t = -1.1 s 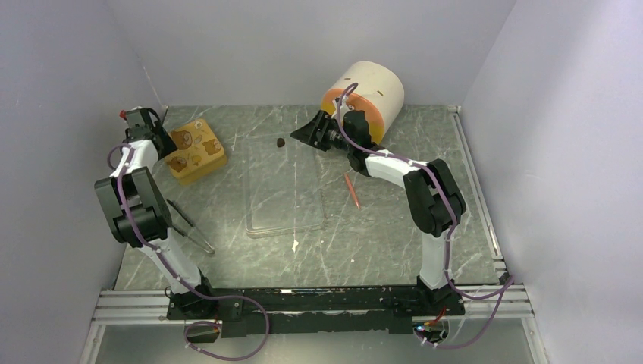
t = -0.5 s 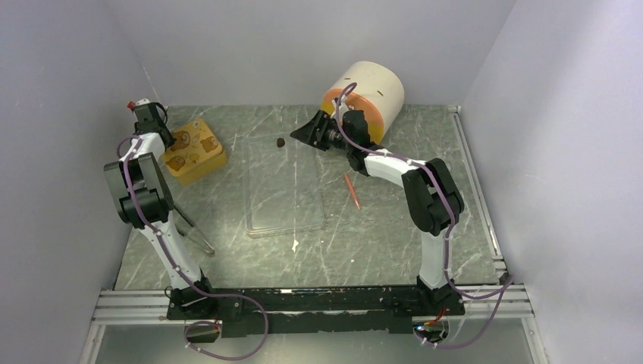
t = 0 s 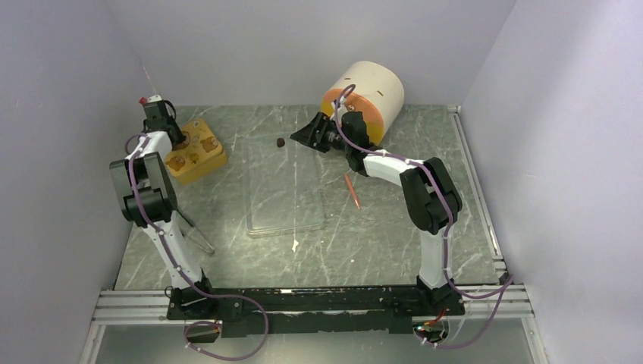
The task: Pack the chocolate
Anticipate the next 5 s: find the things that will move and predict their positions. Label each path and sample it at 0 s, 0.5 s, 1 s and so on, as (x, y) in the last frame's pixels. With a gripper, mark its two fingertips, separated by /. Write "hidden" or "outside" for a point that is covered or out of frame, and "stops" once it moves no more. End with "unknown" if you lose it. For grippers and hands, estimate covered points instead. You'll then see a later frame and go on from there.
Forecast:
robot's left gripper: (174, 141)/(180, 138) (201, 143)/(206, 141) (212, 140)/(219, 137) (211, 140)/(211, 140) (216, 148)/(216, 148) (214, 145)/(214, 145) (207, 148)/(208, 148) (177, 167)/(178, 167) (165, 143)/(166, 142) (166, 141)/(166, 141) (189, 127)/(189, 127)

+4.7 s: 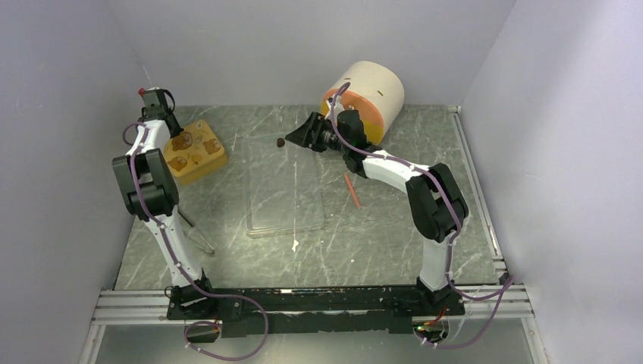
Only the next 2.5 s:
robot's left gripper: (174, 134)/(174, 134) (195, 129)/(195, 129) (191, 128)/(200, 125) (266, 143)/(279, 145) (256, 156)/(280, 163) (244, 155)/(270, 163)
robot's right gripper: (286, 137)/(297, 141) (286, 140)/(297, 143) (292, 142)/(305, 145) (327, 143)/(353, 145) (365, 154)/(396, 160) (372, 154)/(402, 159)

